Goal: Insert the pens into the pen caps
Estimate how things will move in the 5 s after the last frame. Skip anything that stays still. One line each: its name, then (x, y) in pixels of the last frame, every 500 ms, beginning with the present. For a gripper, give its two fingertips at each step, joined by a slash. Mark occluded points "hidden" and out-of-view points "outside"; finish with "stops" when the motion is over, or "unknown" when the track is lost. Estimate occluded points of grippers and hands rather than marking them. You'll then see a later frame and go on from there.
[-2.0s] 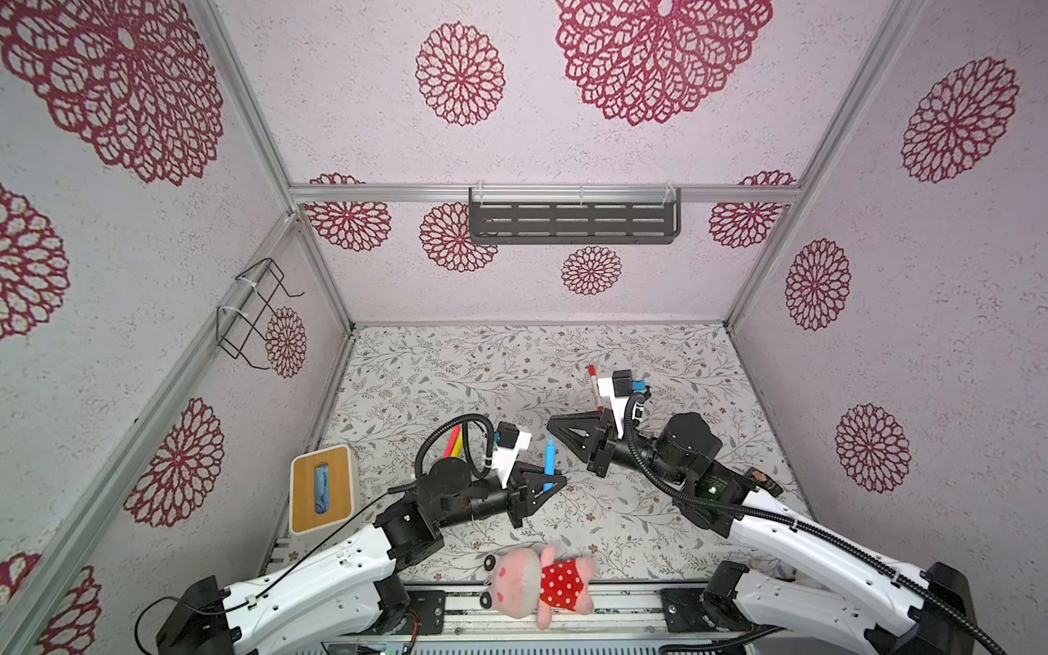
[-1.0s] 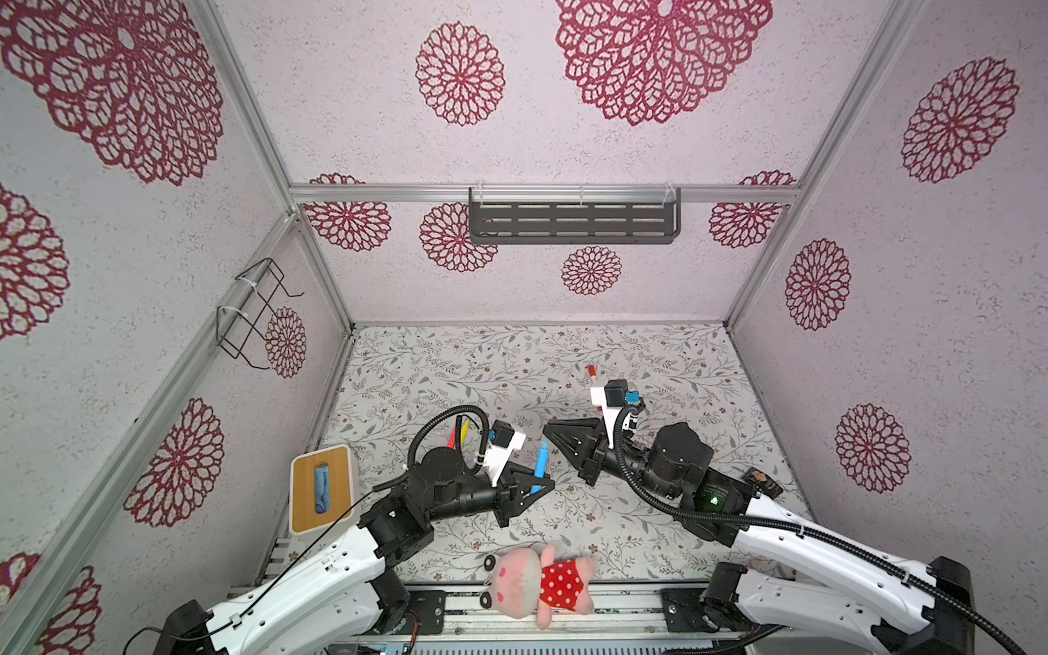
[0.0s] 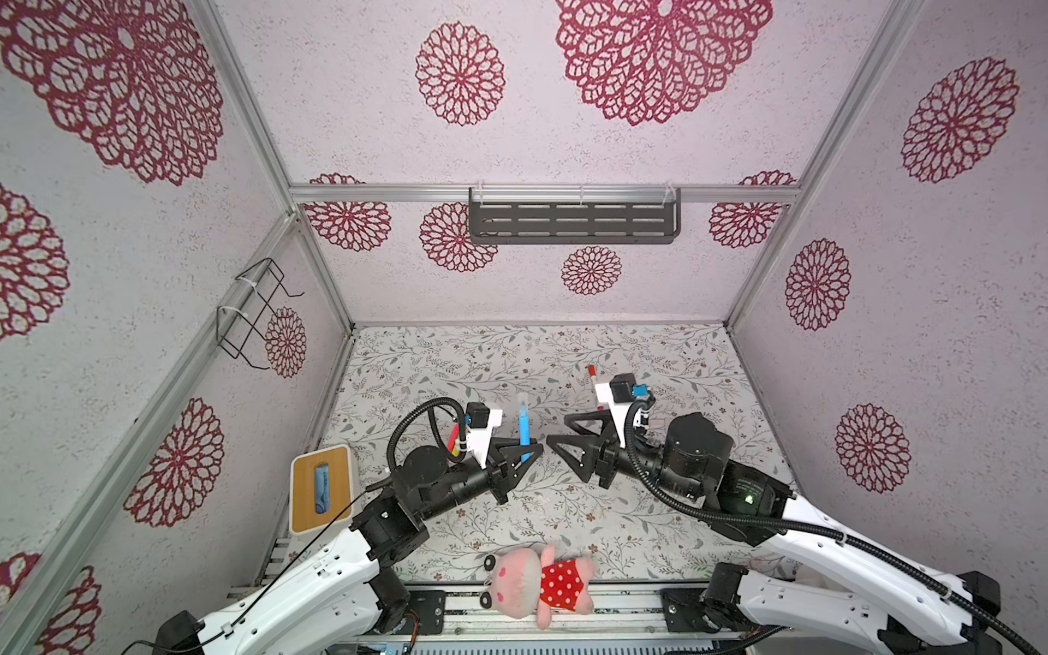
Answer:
blue highlighter pen: (524, 431) (534, 447) (538, 452) (536, 453) (534, 461) (526, 472) (520, 480) (512, 461) (505, 436) (509, 439) (516, 440)
clear pen cap: (522, 401) (535, 418) (539, 425) (539, 426) (539, 434) (534, 445) (528, 453) (516, 434) (503, 408) (508, 411) (516, 412)
robot's left gripper: (537, 444)/(542, 448) (546, 455)/(551, 460) (547, 456)/(552, 461) (546, 457)/(551, 462) (541, 467)/(546, 471) (534, 481)/(538, 485) (526, 490)/(530, 494) (525, 462)/(530, 465) (515, 445)/(520, 448) (521, 449)/(526, 453) (526, 449)/(531, 453)
robot's right gripper: (548, 439)/(564, 420) (528, 405)/(546, 391) (520, 404)/(531, 395) (522, 406)/(525, 403) (525, 420)/(529, 417) (524, 433)/(527, 431) (515, 442)/(518, 441) (528, 444)/(542, 436) (532, 463)/(550, 446) (514, 444)/(532, 428) (513, 439)/(530, 425)

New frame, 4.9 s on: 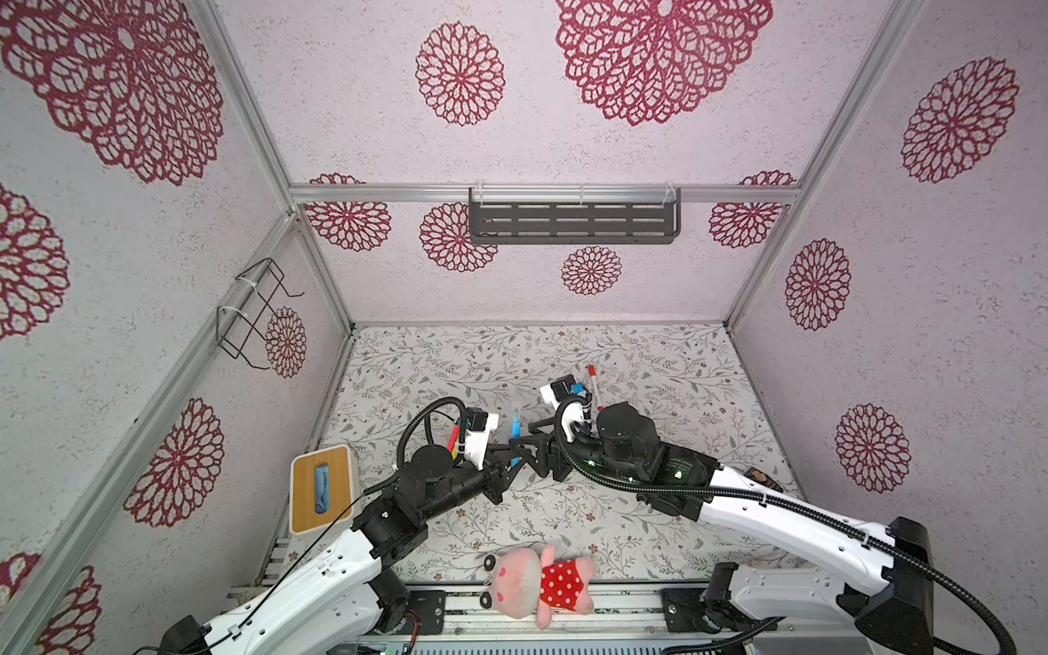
blue highlighter pen: (516, 440) (517, 436) (535, 427) (556, 415) (567, 410) (570, 409) (581, 403) (588, 393) stops
robot's left gripper: (525, 450)/(530, 454) (528, 446)/(533, 450) (522, 443)/(539, 453) (512, 443)/(531, 453) (501, 444)/(521, 454) (495, 447)/(515, 457) (492, 448)/(512, 457) (491, 448)/(511, 458) (488, 450)/(508, 459) (481, 452)/(502, 460) (470, 445)/(493, 447)
robot's right gripper: (511, 441)/(529, 427) (510, 436)/(518, 429) (515, 429)/(519, 427) (554, 397)/(558, 395) (559, 398)/(564, 397) (565, 400)/(569, 399) (576, 396)/(581, 394) (584, 388)/(589, 386) (584, 386)/(595, 383) (585, 381)/(599, 378) (582, 371)/(601, 368)

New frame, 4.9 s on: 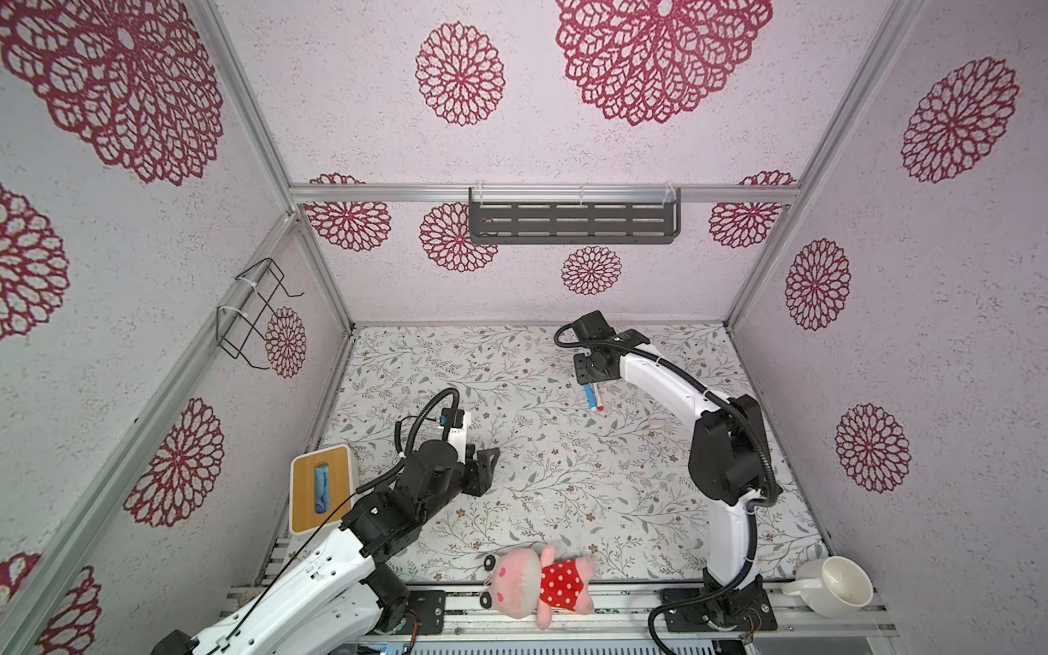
pink highlighter pen: hidden hidden (452, 439) (452, 439) (452, 440) (452, 442) (452, 442) (452, 444) (455, 436) (474, 424) (507, 432)
robot's left gripper: (475, 448)/(498, 452) (448, 438)/(466, 434) (434, 441)/(451, 434) (436, 438)/(451, 432) (441, 439)/(454, 434) (446, 443)/(459, 440) (447, 444)/(457, 442) (448, 447)/(454, 446) (445, 435)/(450, 434) (477, 429)/(482, 428) (519, 438)/(524, 439)
robot's right gripper: (584, 372)/(603, 369) (582, 390)/(602, 387) (613, 403)/(640, 402) (625, 421)/(652, 422) (628, 422)/(655, 424) (632, 421)/(660, 422) (636, 418)/(664, 421) (638, 422)/(666, 424) (633, 425)/(660, 427) (603, 431)/(624, 430) (578, 436)/(595, 433)

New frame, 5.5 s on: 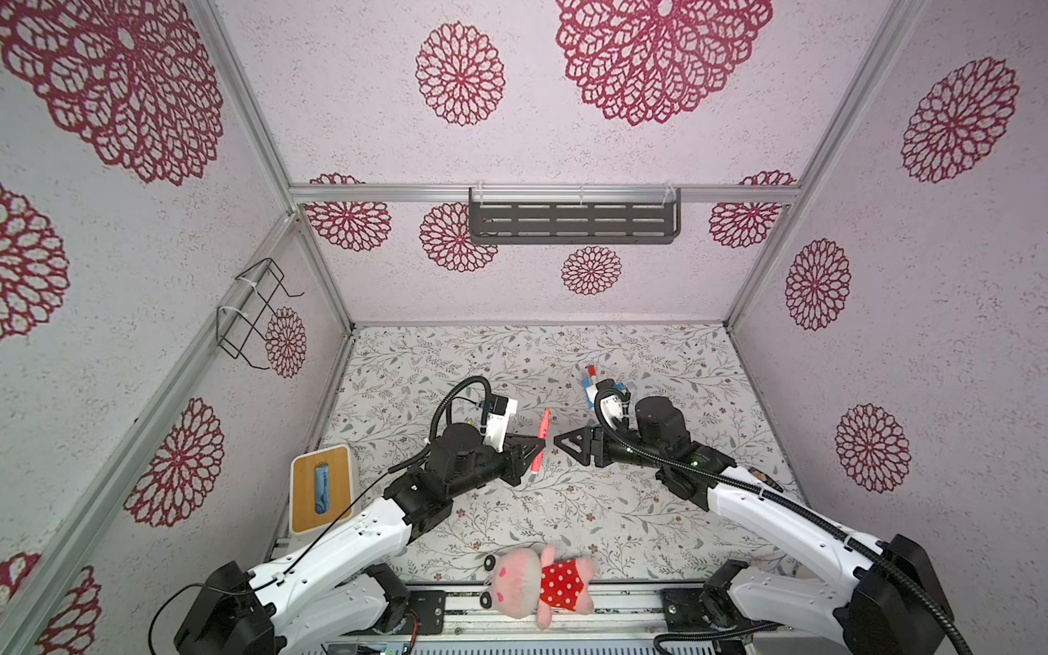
robot's left gripper: (539, 442)/(544, 444) (546, 442)/(550, 444) (548, 444)/(553, 446) (548, 442)/(554, 445) (552, 448)/(566, 455) stops
robot's right gripper: (555, 440)/(568, 437) (546, 434)/(556, 431) stops

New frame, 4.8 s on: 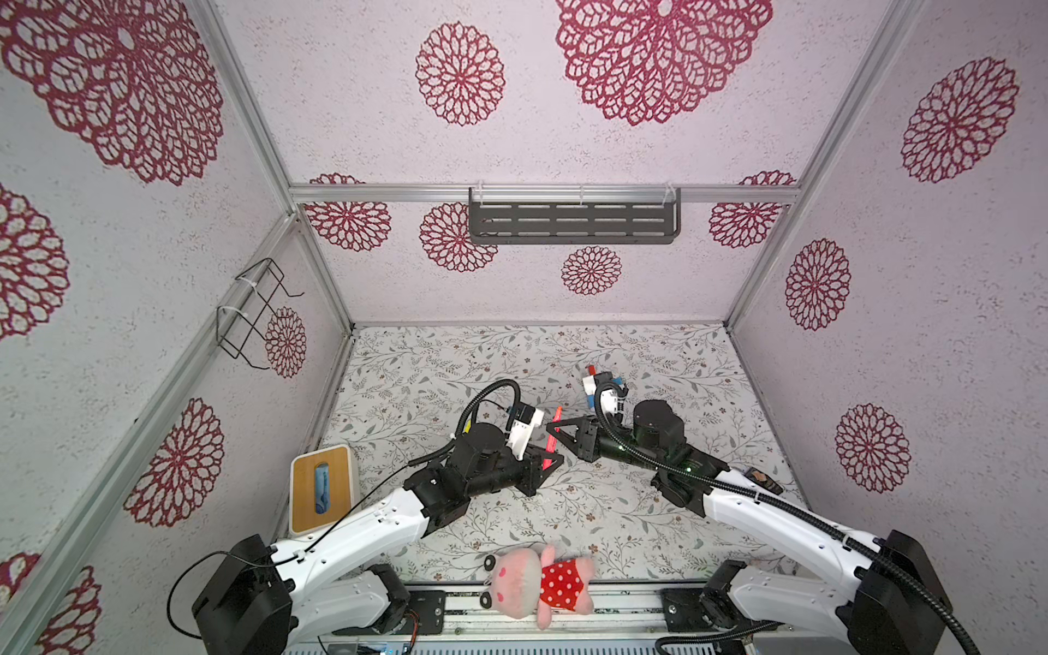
pink highlighter pen: (552, 439) (545, 432) (532, 435) (521, 439) (515, 442) (513, 442) (513, 442) (511, 441) stops
robot's left gripper: (555, 455)/(561, 458) (550, 451)/(555, 453) (533, 452)/(539, 454) (525, 458)/(531, 460) (520, 459)/(526, 461) (520, 458)/(525, 461) (519, 458)/(524, 460) stops
robot's right gripper: (549, 425)/(552, 425) (550, 424)/(559, 423) (593, 389)/(611, 393) (638, 388)/(658, 407) (651, 396)/(667, 418) (654, 408)/(667, 427) (655, 412)/(665, 428) stops

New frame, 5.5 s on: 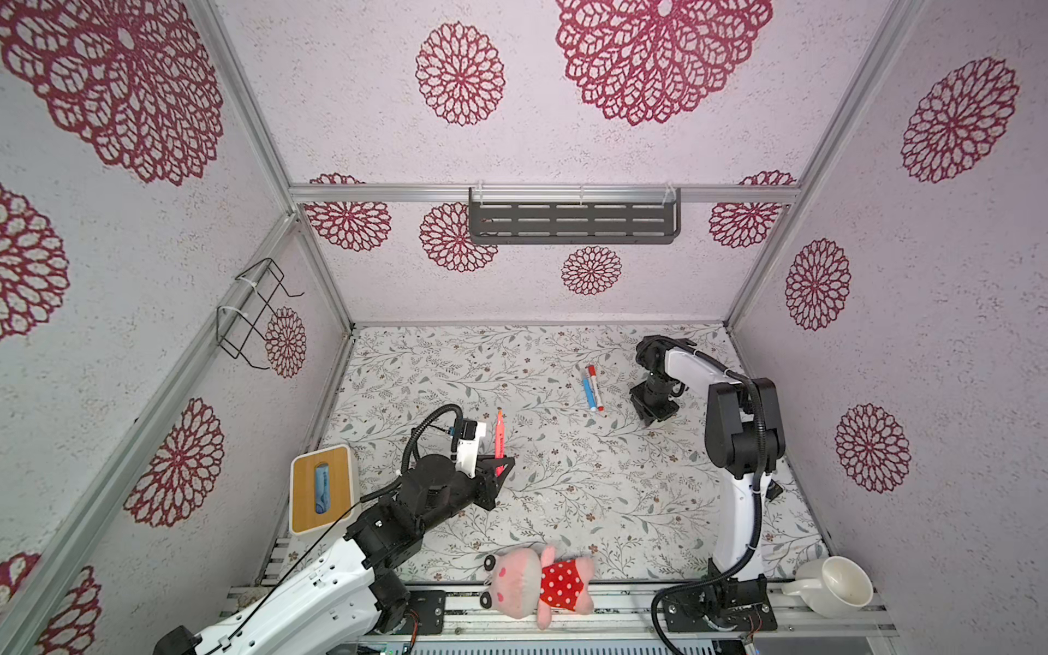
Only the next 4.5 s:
pink highlighter pen: (499, 442) (525, 462) (551, 482) (571, 498) (570, 496) (566, 492) (564, 488) stops
clear pen cap: (645, 421) (622, 414) (600, 408) (583, 407) (593, 420) (601, 429) (598, 431) (588, 429) stops
robot's left gripper: (507, 459)/(512, 461) (517, 463)/(522, 465) (553, 491)/(558, 494) (580, 520)/(585, 525) (576, 512)/(581, 517) (574, 510)/(579, 515) (568, 498)/(572, 502) (573, 504)/(577, 508) stops
robot's right gripper: (644, 419)/(648, 422) (642, 386)/(646, 390) (613, 380)/(617, 383) (579, 402)/(582, 403) (597, 419)/(599, 418) (604, 427)/(606, 426) (594, 431)/(595, 430) (586, 427)/(588, 426) stops

